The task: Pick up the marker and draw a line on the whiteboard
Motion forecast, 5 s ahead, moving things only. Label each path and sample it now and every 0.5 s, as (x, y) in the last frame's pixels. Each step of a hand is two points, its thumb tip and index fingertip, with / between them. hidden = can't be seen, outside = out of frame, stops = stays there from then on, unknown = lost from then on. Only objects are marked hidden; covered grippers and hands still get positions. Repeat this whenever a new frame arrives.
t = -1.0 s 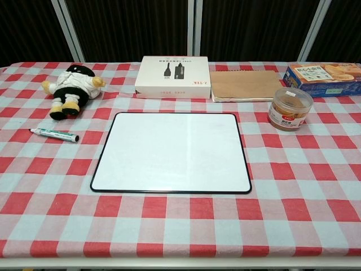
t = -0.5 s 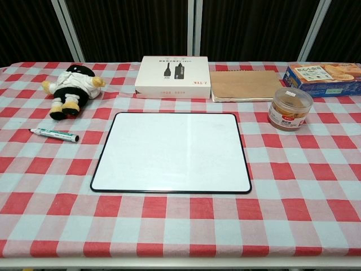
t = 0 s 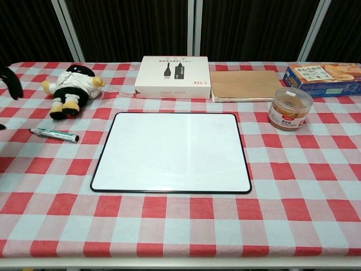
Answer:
green and white marker: (55, 135) (55, 135) (52, 139) (53, 138) (54, 137) (55, 137) (63, 130) (112, 99) (120, 112) (127, 119) (143, 125)
five-fingered robot hand: (5, 128)/(16, 99) (42, 144)/(46, 126) (48, 142)/(50, 130) (50, 141)/(49, 130) (52, 142)/(49, 131) (53, 141)/(49, 132) (62, 134)/(56, 127) (112, 104)/(107, 100) (120, 117)/(114, 113) (127, 125)/(121, 121) (142, 132)/(136, 127)

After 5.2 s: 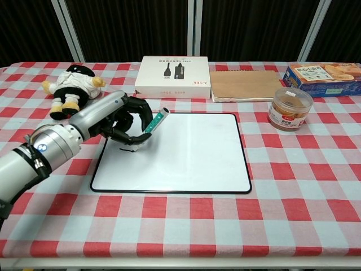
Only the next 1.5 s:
green and white marker: (152, 128) (149, 116) (96, 113) (61, 135)
five-fingered robot hand: (150, 134)/(144, 130) (148, 123)/(142, 118) (94, 119)/(89, 113) (58, 140)/(53, 132)

